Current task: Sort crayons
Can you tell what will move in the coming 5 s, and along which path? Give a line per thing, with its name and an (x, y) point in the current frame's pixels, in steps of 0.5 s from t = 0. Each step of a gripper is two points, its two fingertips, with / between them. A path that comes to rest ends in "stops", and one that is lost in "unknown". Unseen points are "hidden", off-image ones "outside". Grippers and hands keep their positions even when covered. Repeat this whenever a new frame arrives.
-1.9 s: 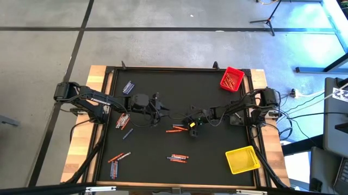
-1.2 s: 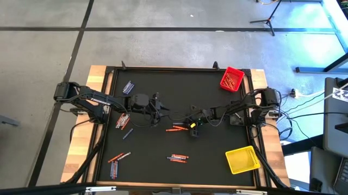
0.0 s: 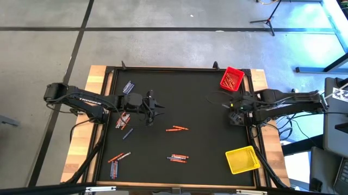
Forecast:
gray crayon: (228, 108) (232, 110) (235, 112) (237, 113) stops
orange crayon: (181, 128) (181, 128) (181, 128) (181, 128) (181, 128) (181, 128) (181, 128) (181, 127) (183, 125) (188, 119) (198, 103)
right gripper: (230, 107)/(229, 109) (233, 109)/(232, 111) (236, 110)/(234, 113) (236, 110)/(232, 115) (213, 111)/(211, 116) (187, 115)/(187, 120) (181, 124)/(182, 130) (181, 125)/(182, 129) (183, 124)/(183, 127) (189, 118)/(189, 120) (203, 101)/(201, 103)

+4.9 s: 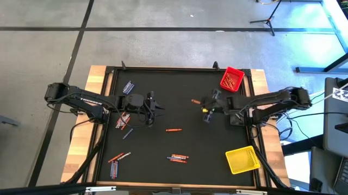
orange crayon: (198, 103) hidden hidden hidden hidden (229, 82) stops
orange crayon: (173, 130) (173, 130) (173, 130) (173, 130) (173, 130) (173, 130) (173, 130) (173, 130) (173, 130) (174, 129) (182, 120)
right gripper: (201, 102)/(200, 105) (211, 94)/(209, 97) (222, 86)/(218, 89) (227, 80)/(222, 83) (207, 81)/(206, 86) (181, 105)/(181, 111) (175, 120)/(177, 126) (174, 125)/(177, 131) (175, 128)/(177, 132) (177, 128)/(178, 130) (184, 119)/(184, 121)

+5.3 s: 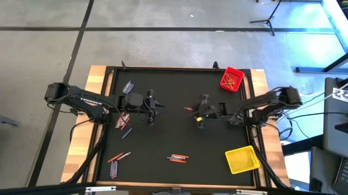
orange crayon: (191, 109) (215, 88) hidden hidden hidden hidden (229, 83) stops
orange crayon: (178, 161) (178, 161) (178, 161) (178, 161) (178, 161) (178, 161) (178, 161) (178, 161) (178, 162) (177, 167) (176, 172)
left gripper: (166, 106)/(165, 112) (166, 106)/(165, 112) (166, 106)/(165, 112) (166, 106)/(165, 112) (166, 106)/(165, 112) (165, 110)/(164, 115) (163, 121)/(161, 126) (161, 137)/(158, 142) (160, 145)/(157, 150) stops
right gripper: (193, 109)/(192, 111) (217, 88)/(216, 90) (228, 82)/(226, 83) (218, 83)/(216, 87) (208, 85)/(206, 90) (195, 100)/(194, 106) (184, 123)/(185, 128) (180, 143)/(182, 148) (178, 153)/(181, 158) stops

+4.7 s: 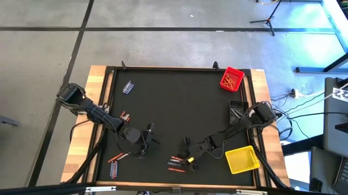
orange crayon: (179, 159) (179, 155) (179, 154) (180, 153) (188, 137) (199, 112) (216, 87) hidden hidden (229, 78) (229, 78)
left gripper: (160, 144)/(158, 148) (161, 142)/(159, 148) (162, 142)/(159, 148) (162, 141)/(159, 147) (162, 140)/(160, 146) (162, 139)/(160, 145) (163, 137)/(162, 144) stops
right gripper: (177, 156)/(181, 161) (180, 153)/(182, 156) (180, 153)/(182, 155) (181, 151)/(182, 153) (190, 136)/(190, 138) (201, 111)/(200, 113) (218, 87)/(217, 88) (228, 80)/(226, 81) (229, 80)/(225, 82) (204, 96)/(202, 101) (188, 129)/(189, 135)

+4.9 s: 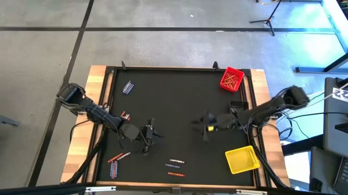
white crayon: (177, 161) (177, 161) (177, 161) (177, 159) (179, 155) (182, 151) (185, 147) (195, 137) (212, 122) (228, 113) (231, 113)
right gripper: (191, 122)/(191, 128) (181, 146)/(184, 152) (176, 156)/(180, 162) (178, 157)/(179, 160) (181, 153)/(182, 155) (185, 149)/(185, 151) (188, 145)/(189, 147) (198, 136)/(198, 138) (214, 121)/(214, 123) (230, 113)/(228, 115) (233, 113)/(232, 115)

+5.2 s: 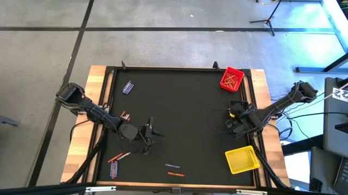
white crayon: (233, 113) (233, 111) (233, 107) (221, 112) (209, 116) (199, 119) (197, 120) (194, 121) (191, 128) (188, 134) (187, 137)
left gripper: (165, 136)/(164, 142) (165, 126)/(165, 132) (169, 113)/(170, 118) (169, 116)/(169, 122) (169, 120)/(168, 126) (170, 122)/(168, 129) (169, 121)/(168, 128) (169, 120)/(168, 126) (169, 118)/(167, 124) stops
right gripper: (235, 113)/(233, 115) (235, 112)/(233, 113) (235, 108)/(233, 109) (223, 112)/(222, 113) (211, 116)/(210, 118) (202, 118)/(200, 120) (201, 115)/(200, 119) (201, 112)/(199, 117) (221, 111)/(218, 115) (237, 111)/(233, 115) (237, 112)/(233, 116)

